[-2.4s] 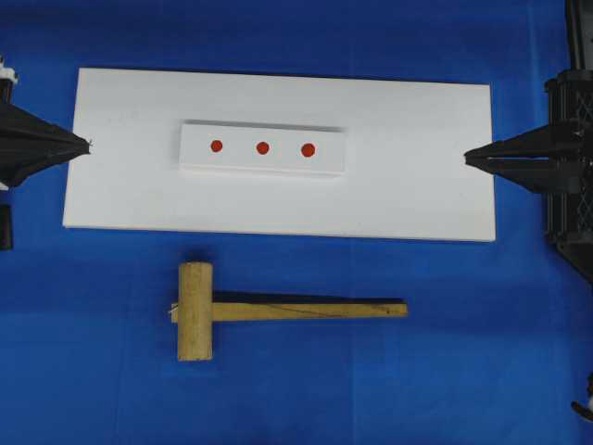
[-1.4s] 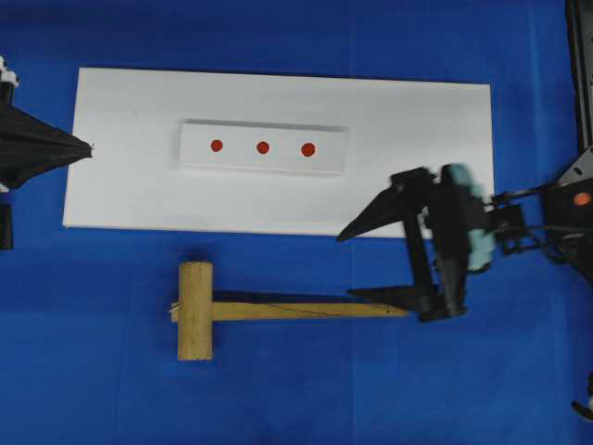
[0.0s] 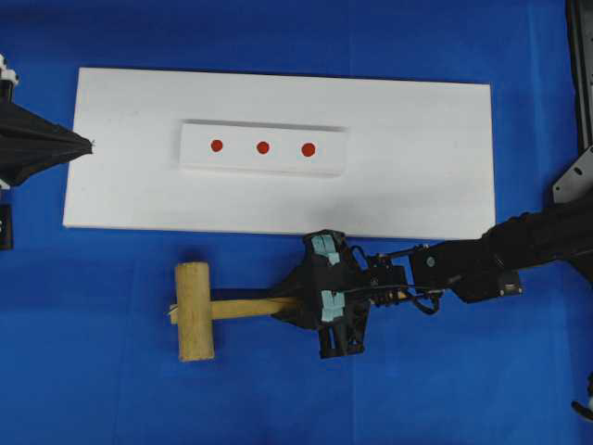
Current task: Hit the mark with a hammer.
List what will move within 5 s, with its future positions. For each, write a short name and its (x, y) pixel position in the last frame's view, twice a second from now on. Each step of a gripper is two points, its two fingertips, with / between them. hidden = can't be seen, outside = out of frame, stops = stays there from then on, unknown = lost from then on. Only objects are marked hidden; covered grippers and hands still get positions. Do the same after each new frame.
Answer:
wooden mallet: (259, 308) (263, 305) (264, 284) (261, 199) (260, 148) (250, 137) (247, 136) stops
left gripper: (93, 144)/(93, 151) (93, 144)/(93, 152) (92, 144)/(92, 152) (92, 144)/(92, 151) (93, 145)/(93, 152) (93, 145)/(93, 152) (93, 145)/(93, 152) (96, 119)/(91, 169) (122, 114)/(119, 170) (157, 118)/(156, 165) (192, 121)/(193, 160)
right gripper: (268, 295)/(271, 316) (275, 291)/(279, 313) (280, 270)/(283, 292) (275, 189)/(275, 208) (272, 137)/(272, 160) (264, 119)/(271, 142) stops

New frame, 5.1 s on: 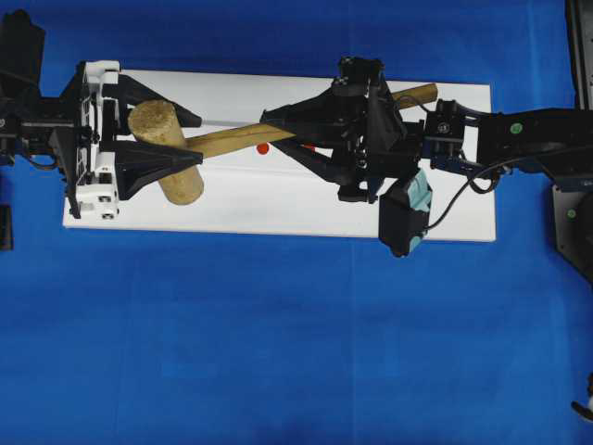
wooden mallet: (246, 136) (244, 137) (243, 138) (242, 139) (242, 143) (242, 148) (241, 156) (250, 154) (269, 155) (279, 153) (279, 108)
left gripper: (201, 121)/(203, 159) (200, 123)/(201, 161) (199, 124)/(200, 164) (198, 125)/(198, 167) (198, 129)/(198, 171) (199, 133)/(198, 175) (199, 138)/(197, 181) (196, 128)/(194, 187) (141, 122)/(138, 186) (101, 124)/(97, 188) (99, 125)/(95, 189)
right gripper: (260, 119)/(269, 142) (268, 117)/(276, 151) (276, 115)/(283, 160) (284, 113)/(291, 169) (285, 119)/(289, 168) (285, 129)/(286, 166) (284, 144)/(285, 162) (288, 143)/(289, 159) (308, 146)/(308, 161) (317, 146)/(317, 160) (317, 106)/(315, 121)

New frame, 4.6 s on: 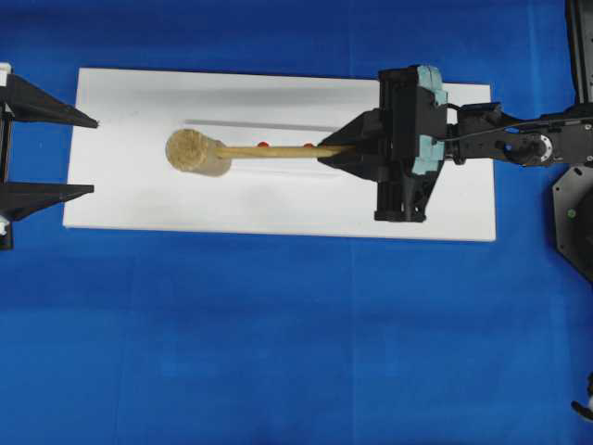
wooden mallet: (279, 152) (278, 108) (274, 118) (276, 142) (293, 135) (310, 129) (324, 137) (342, 119) (367, 125) (370, 151) (351, 141)
right gripper: (317, 146)/(317, 159) (316, 106)/(314, 121) (311, 116)/(309, 130) (316, 141)/(312, 157) (334, 135)/(331, 150) (353, 129)/(349, 143) (366, 139)/(362, 153) (388, 122)/(384, 137) (412, 129)/(407, 144) (408, 152)/(403, 168) (395, 139)/(392, 155)

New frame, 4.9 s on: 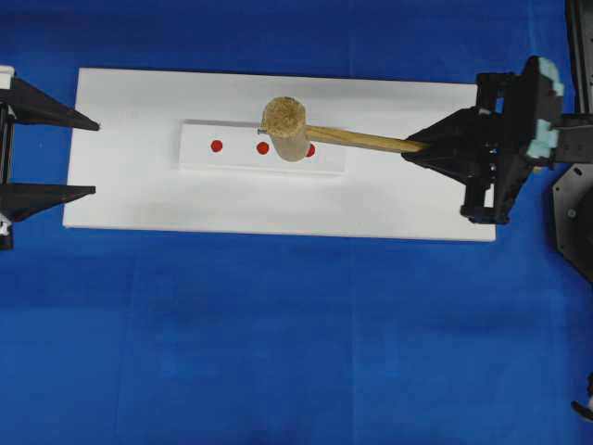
wooden mallet: (360, 140) (326, 142) (288, 147) (256, 153) (255, 155) (253, 158) (253, 158) (250, 160) (250, 159) (249, 164) (251, 168)
left gripper: (100, 127)/(96, 189) (100, 127)/(96, 189) (108, 124)/(105, 186) (124, 122)/(123, 182) (164, 125)/(164, 176) (204, 129)/(205, 169) (205, 129)/(207, 169) (204, 129)/(205, 169) (199, 131)/(202, 164) (192, 149)/(200, 160) (200, 159)/(202, 166)
right gripper: (405, 139)/(401, 155) (369, 141)/(367, 156) (331, 144)/(329, 160) (299, 148)/(297, 165) (299, 150)/(297, 167) (299, 152)/(297, 169) (299, 152)/(296, 169) (301, 123)/(296, 175) (313, 117)/(307, 172) (311, 117)/(306, 173) (301, 128)/(298, 183)

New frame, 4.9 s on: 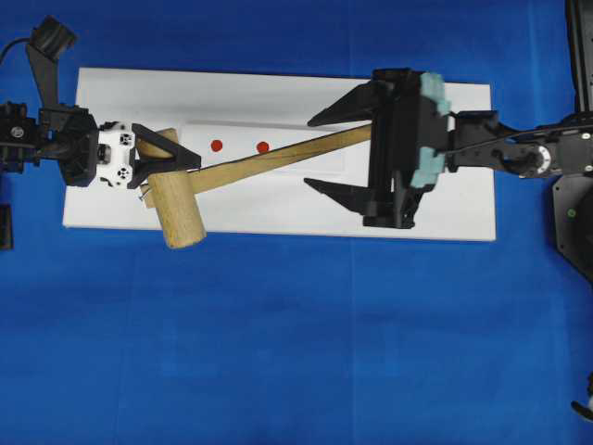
wooden mallet: (252, 166) (248, 180) (246, 186) (245, 186) (248, 188) (258, 195) (267, 202) (274, 226) (274, 274) (265, 301) (263, 305)
left gripper: (199, 158)/(201, 164) (203, 167)/(203, 175) (202, 168)/(202, 177) (204, 166)/(204, 175) (194, 159)/(195, 173) (166, 145)/(169, 173) (139, 131)/(143, 172) (121, 116)/(127, 167) (120, 102)/(127, 156) stops
right gripper: (307, 124)/(303, 180) (278, 146)/(280, 194) (277, 167)/(281, 189) (278, 168)/(282, 190) (284, 172)/(287, 193) (296, 179)/(296, 201) (308, 187)/(306, 209) (314, 212)/(312, 234) (310, 261)/(310, 282) (294, 289)/(295, 308) (293, 289)/(294, 316)

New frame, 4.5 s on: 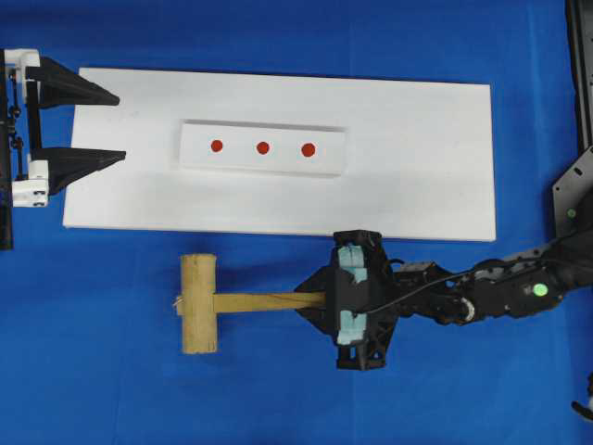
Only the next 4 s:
left gripper: (120, 100)/(126, 155) (119, 100)/(126, 154) (119, 100)/(126, 153) (119, 99)/(126, 152) (115, 102)/(122, 155) (111, 104)/(118, 158) (105, 107)/(111, 161) (94, 114)/(97, 169) (88, 125)/(89, 182)
right gripper: (294, 290)/(295, 310) (293, 289)/(294, 316) (292, 288)/(294, 323) (291, 287)/(294, 330) (350, 223)/(348, 271) (410, 157)/(404, 211) (463, 108)/(453, 165) (476, 124)/(468, 174) (480, 125)/(472, 174)

